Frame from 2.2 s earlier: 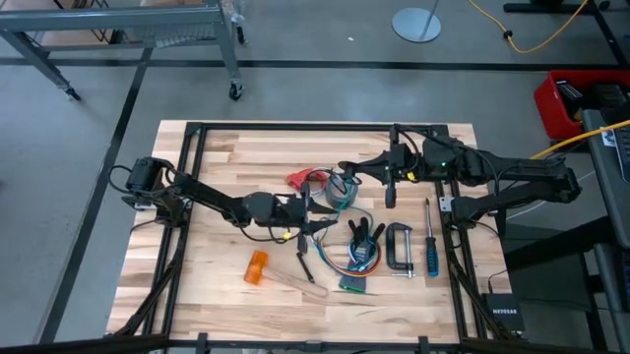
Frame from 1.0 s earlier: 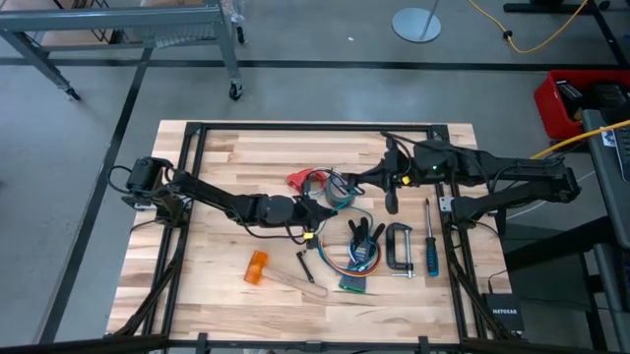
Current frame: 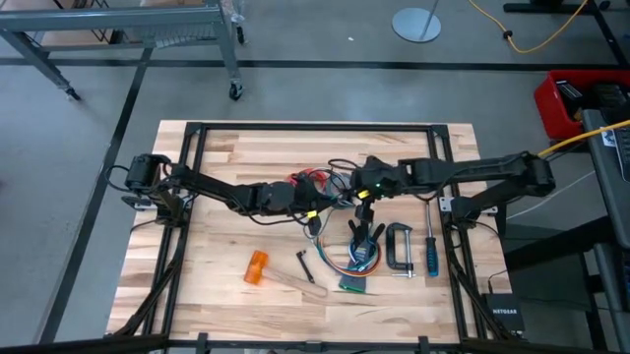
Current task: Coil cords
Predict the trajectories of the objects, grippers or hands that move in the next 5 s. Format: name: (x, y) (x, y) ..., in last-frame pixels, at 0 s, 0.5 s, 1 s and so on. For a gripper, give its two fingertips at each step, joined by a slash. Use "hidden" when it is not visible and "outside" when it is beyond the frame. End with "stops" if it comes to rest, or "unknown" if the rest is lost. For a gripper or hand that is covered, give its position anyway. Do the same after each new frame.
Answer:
teal cord: (335, 201) (329, 198) (327, 194) (331, 192) (335, 189) (339, 188) (347, 187) (356, 186) (358, 187) (351, 187) (344, 188)
robot's left gripper: (337, 201)/(337, 201) (337, 201)/(337, 201) (337, 202)/(337, 203) (337, 208)/(337, 209) (337, 208)/(337, 210) (336, 212)/(336, 213) (336, 211)/(336, 214) (338, 206)/(340, 216) (342, 199)/(344, 211) stops
robot's right gripper: (350, 192)/(350, 192) (330, 187)/(330, 187) (323, 175)/(323, 175) (322, 162)/(322, 162) (338, 162)/(338, 162) (340, 158)/(340, 158) (355, 157)/(355, 157) (364, 154)/(364, 154) (365, 154)/(365, 154) (350, 157)/(350, 157) (344, 155)/(344, 155)

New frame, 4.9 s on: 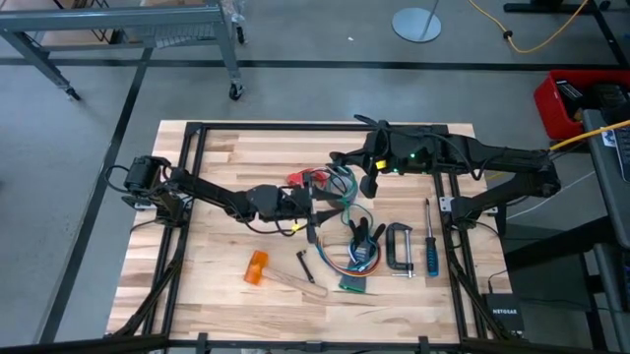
robot's left gripper: (343, 197)/(344, 209) (343, 197)/(344, 205) (343, 202)/(343, 202) (343, 201)/(343, 203) (343, 200)/(344, 207) (343, 200)/(344, 204) (343, 204)/(343, 205) (338, 195)/(338, 195) (332, 198)/(332, 198) (330, 191)/(330, 191) (327, 183)/(327, 183)
robot's right gripper: (345, 157)/(345, 157) (340, 155)/(340, 155) (340, 155)/(340, 155) (340, 155)/(340, 155) (340, 155)/(340, 155) (333, 157)/(333, 157) (333, 158)/(334, 157) (333, 164)/(333, 163) (353, 177)/(353, 176) (361, 185)/(361, 185) (361, 184)/(361, 184)

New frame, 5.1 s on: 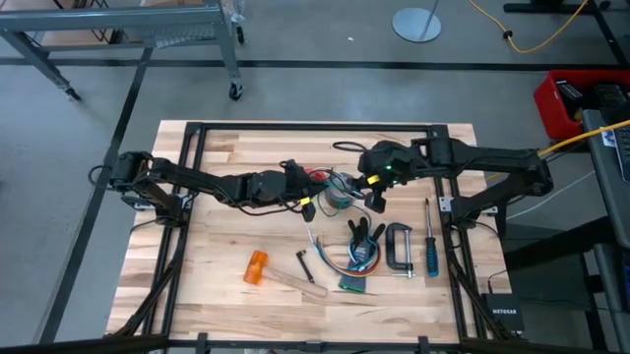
teal cord: (340, 194) (333, 193) (329, 187) (328, 184) (328, 181) (330, 179) (327, 178) (326, 179) (325, 180) (326, 179) (336, 181)
robot's left gripper: (328, 184)/(328, 184) (329, 184)/(329, 184) (330, 187)/(330, 187) (330, 194)/(331, 195) (329, 199)/(330, 204) (330, 198)/(331, 203) (332, 198)/(333, 205) (338, 207)/(339, 216) (339, 204)/(341, 214) (340, 207)/(340, 209) (346, 204)/(346, 204)
robot's right gripper: (359, 184)/(360, 183) (348, 179)/(348, 179) (328, 168)/(328, 168) (322, 164)/(322, 163) (324, 158)/(324, 158) (327, 156)/(327, 156) (327, 156)/(327, 156) (326, 159)/(326, 159) (325, 162)/(325, 161) (321, 160)/(321, 160) (340, 151)/(340, 151)

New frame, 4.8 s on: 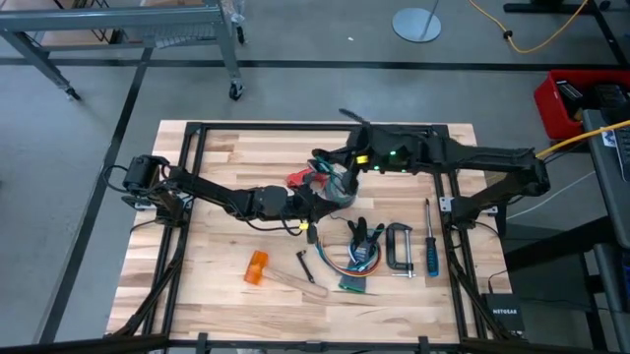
teal cord: (329, 177) (348, 186) (367, 195) (381, 203) (376, 210) (372, 211) (363, 209) (350, 206) stops
robot's left gripper: (341, 207)/(341, 207) (363, 206)/(363, 206) (370, 207)/(370, 207) (370, 208)/(370, 208) (363, 208)/(363, 208) (359, 199)/(359, 199) (360, 197)/(360, 197) (365, 195)/(365, 195) (358, 216)/(358, 219) (350, 208)/(350, 219) (341, 204)/(342, 214)
robot's right gripper: (327, 155)/(327, 155) (367, 159)/(367, 159) (391, 181)/(391, 181) (391, 195)/(391, 195) (386, 206)/(386, 206) (381, 209)/(381, 209) (378, 200)/(378, 200) (371, 190)/(371, 190) (370, 191)/(370, 190) (366, 194)/(366, 194) (365, 195)/(365, 195)

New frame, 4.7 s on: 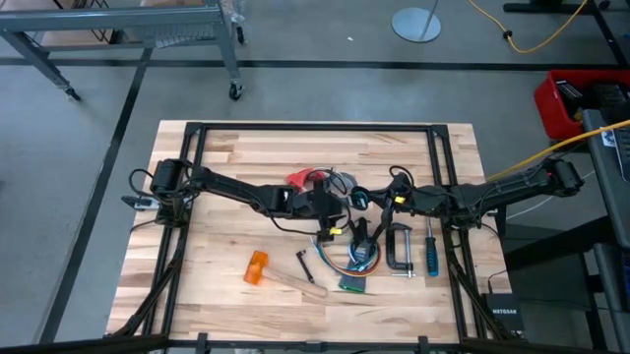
teal cord: (354, 206) (354, 206) (353, 206) (352, 206) (352, 206) (353, 206) (356, 206) (359, 205) (349, 202) (344, 193) (341, 196)
robot's left gripper: (344, 204)/(345, 215) (344, 201)/(346, 211) (344, 199)/(345, 209) (346, 200)/(347, 209) (346, 200)/(347, 208) (338, 203)/(338, 204) (333, 198)/(334, 198) (346, 192)/(346, 192) (350, 195)/(350, 195) (349, 201)/(349, 201) (345, 206)/(345, 206)
robot's right gripper: (365, 194)/(365, 194) (364, 196)/(364, 196) (363, 196)/(363, 195) (362, 194)/(362, 194) (362, 193)/(362, 193) (361, 195)/(361, 195) (365, 201)/(365, 201) (367, 198)/(367, 198) (356, 195)/(356, 195) (344, 181)/(344, 181) (341, 179)/(341, 179)

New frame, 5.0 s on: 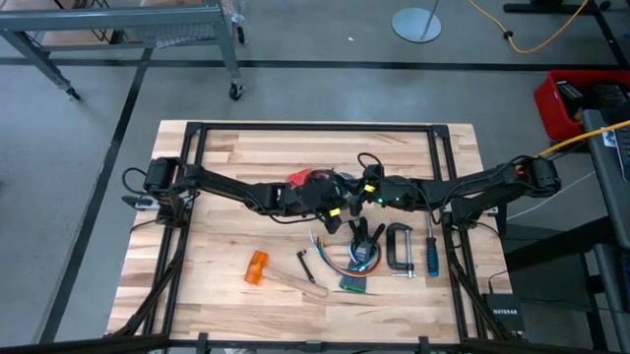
teal cord: (341, 196) (335, 204) (331, 212) (331, 213) (334, 215) (339, 218) (346, 222) (353, 207) (353, 200) (353, 193) (351, 195)
robot's left gripper: (345, 206)/(345, 206) (342, 210)/(342, 210) (339, 218)/(340, 219) (335, 217)/(336, 223) (330, 221)/(331, 225) (328, 222)/(328, 223) (325, 216)/(325, 216) (334, 205)/(334, 205) (348, 196)/(348, 196) (354, 195)/(354, 195) (353, 198)/(354, 198)
robot's right gripper: (341, 179)/(341, 179) (338, 187)/(338, 187) (335, 203)/(335, 203) (335, 205)/(335, 205) (338, 206)/(338, 206) (342, 211)/(342, 211) (352, 218)/(352, 218) (362, 202)/(362, 202) (362, 191)/(362, 190) (353, 188)/(353, 188) (344, 190)/(344, 190)

